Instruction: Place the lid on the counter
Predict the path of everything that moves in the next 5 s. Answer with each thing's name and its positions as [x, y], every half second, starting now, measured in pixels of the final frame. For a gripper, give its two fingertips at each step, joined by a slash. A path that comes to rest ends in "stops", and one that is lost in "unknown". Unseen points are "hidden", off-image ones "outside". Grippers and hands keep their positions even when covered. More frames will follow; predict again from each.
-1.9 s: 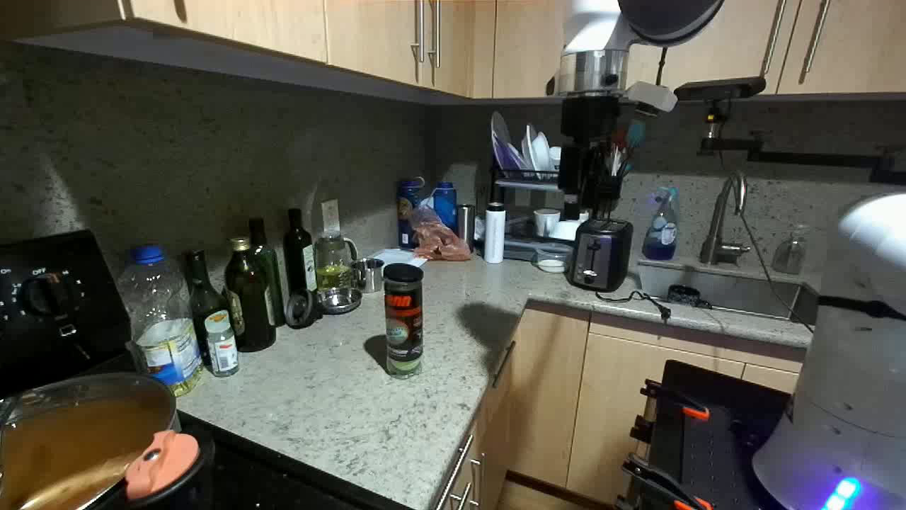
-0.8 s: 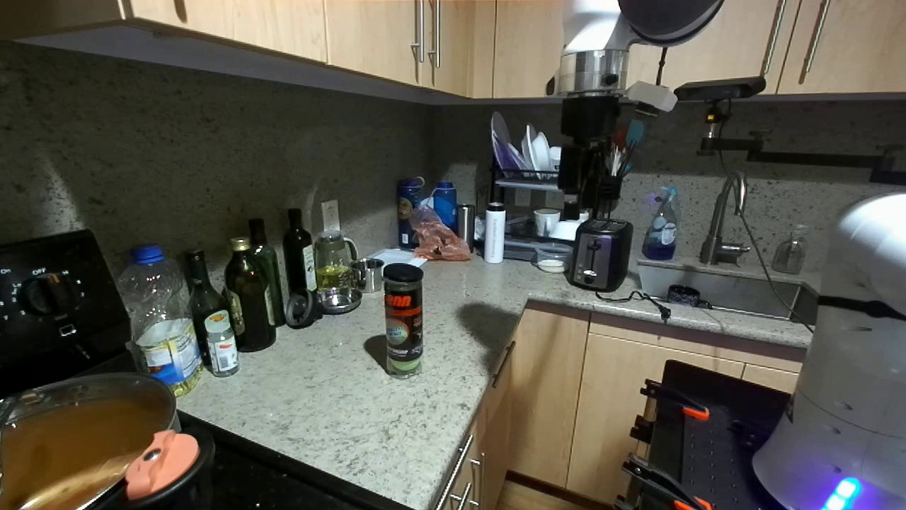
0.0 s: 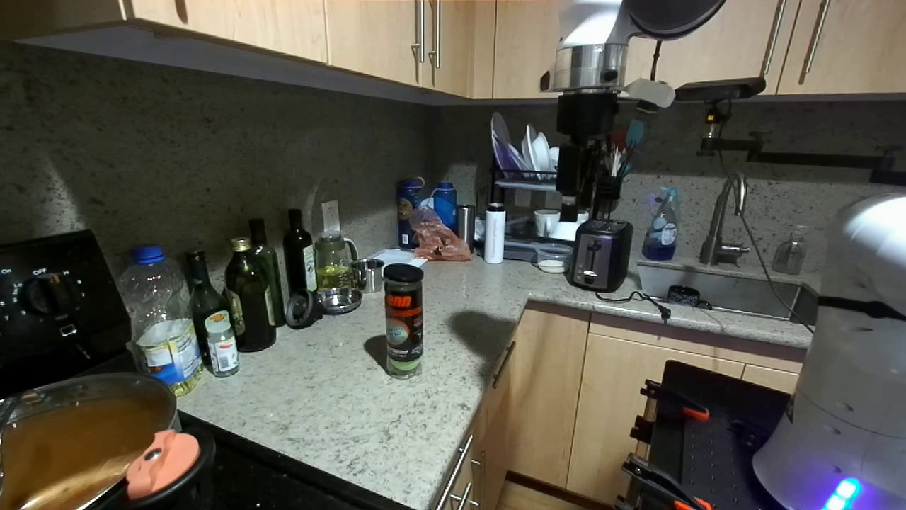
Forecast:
gripper: [581, 207]/[567, 219] [562, 220]/[552, 236] [521, 241]/[511, 260] [478, 238]/[471, 260] [445, 237]/[438, 261] [441, 239]/[434, 264] [416, 255]/[410, 285] [401, 264]/[397, 285] [398, 273]/[398, 275] [385, 257]/[384, 257] [388, 251]/[387, 256]

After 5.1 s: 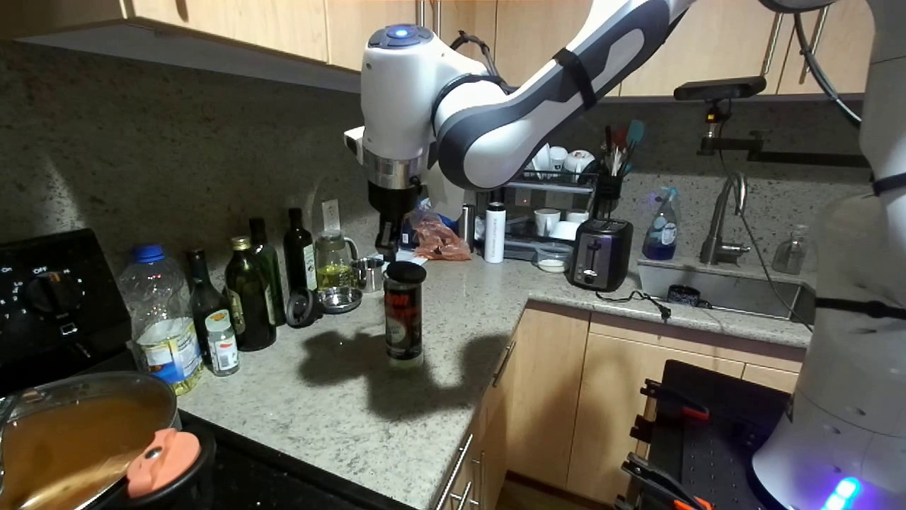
black round lid: [405, 272] [405, 272] [405, 272] [405, 272] [406, 272] [407, 271] [408, 270] [408, 262] [409, 253] [419, 237] [427, 241]
gripper: [390, 250]/[388, 259] [399, 253]/[394, 280] [402, 261]/[398, 284] [407, 265]/[403, 286] [410, 266]/[408, 285] [413, 275]/[412, 286] [411, 275]/[411, 276] [410, 270]/[410, 271] [412, 250]/[412, 251] [422, 229]/[421, 230] [441, 231]/[441, 232]

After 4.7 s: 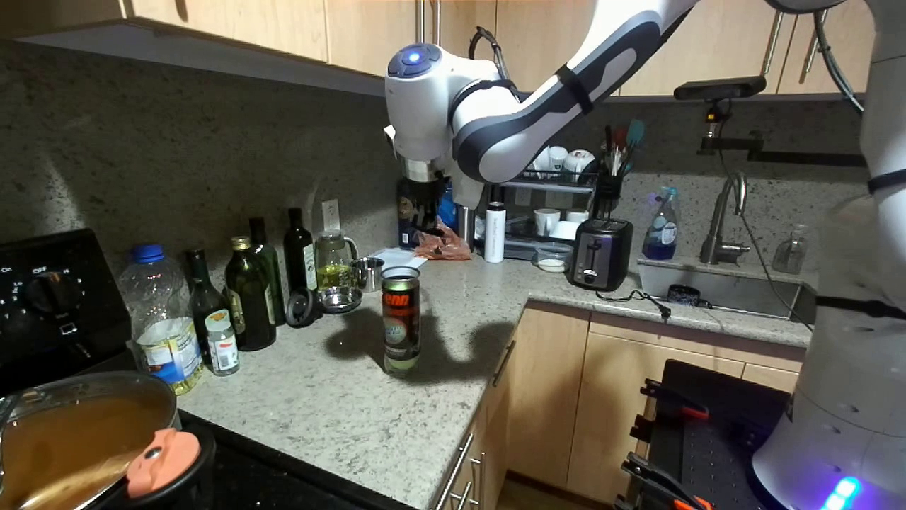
black round lid: [423, 229] [430, 250] [436, 271] [439, 287] [436, 298] [432, 314] [433, 320] [433, 324] [435, 324] [439, 323] [443, 324]
gripper: [430, 227]/[430, 228] [445, 241]/[444, 242] [444, 266]/[443, 266] [443, 279]/[442, 280] [441, 289]/[440, 290] [437, 307]/[437, 307] [440, 314]/[439, 314] [439, 314]/[438, 314] [442, 315]/[441, 316] [445, 313]/[445, 313] [452, 314]/[446, 316]

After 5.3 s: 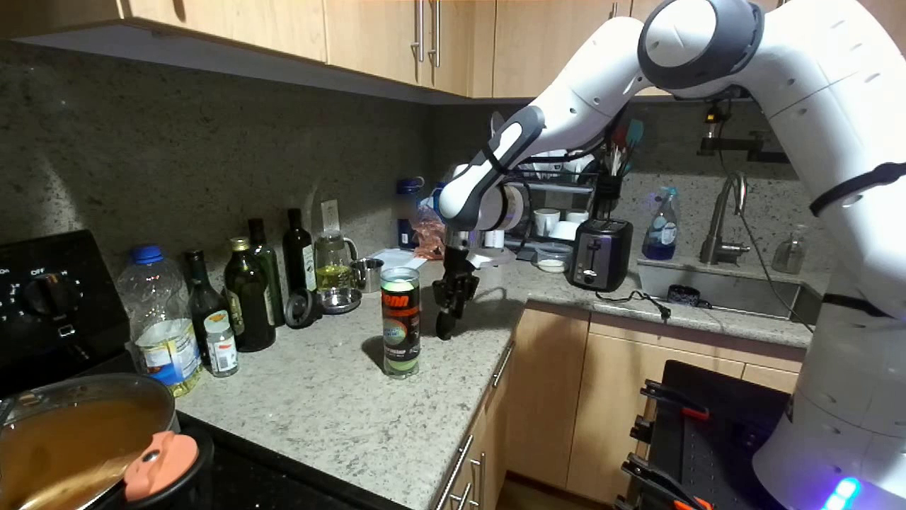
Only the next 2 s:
gripper: [458, 317]/[447, 321] [460, 311]/[447, 315] [462, 308]/[449, 312] [441, 286]/[425, 294] [442, 243]/[422, 258]

